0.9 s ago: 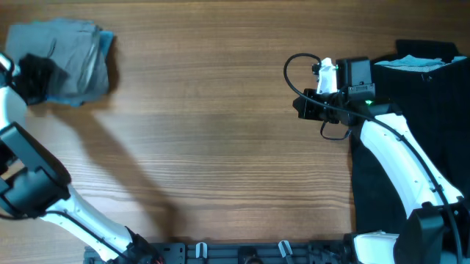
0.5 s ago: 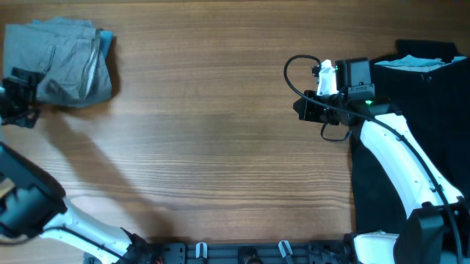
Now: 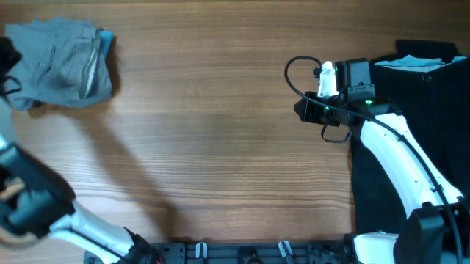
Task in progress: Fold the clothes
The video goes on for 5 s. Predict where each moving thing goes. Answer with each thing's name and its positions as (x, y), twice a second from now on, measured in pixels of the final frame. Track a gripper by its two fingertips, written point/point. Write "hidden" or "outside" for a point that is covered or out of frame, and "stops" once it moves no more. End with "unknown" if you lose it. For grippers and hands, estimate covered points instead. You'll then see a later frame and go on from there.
folded grey shorts: (57, 63) (62, 64) (93, 61) (101, 64) (102, 63) (103, 62) stops
folded blue garment: (63, 64) (65, 65) (95, 62) (104, 65) (104, 65) (105, 63) stops
robot's left gripper: (10, 39)/(10, 39) (75, 61)/(75, 61) (113, 61)/(113, 61) (73, 63)/(74, 62) (102, 117)/(102, 117) (117, 93)/(124, 89) (78, 80)/(118, 74) (56, 89)/(111, 86) (59, 91)/(112, 88) stops
robot's right gripper: (296, 107)/(300, 108) (298, 118)/(301, 118) (300, 118)/(303, 119) (300, 119)/(303, 120) (299, 116)/(304, 117) (296, 109)/(304, 110) (311, 99)/(345, 87) (328, 112)/(360, 112) (345, 100)/(390, 94) (332, 137)/(369, 134) (330, 138)/(366, 136)

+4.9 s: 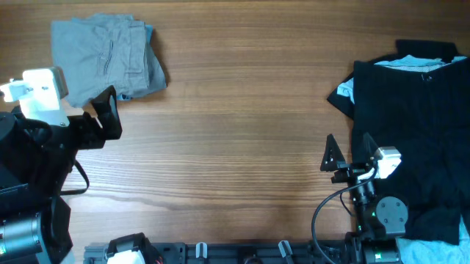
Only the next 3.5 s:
robot's left gripper: (59, 91)/(113, 88) (59, 91)/(113, 88) (79, 116)/(126, 111) (115, 137)/(154, 137) (127, 139)/(163, 141) stops

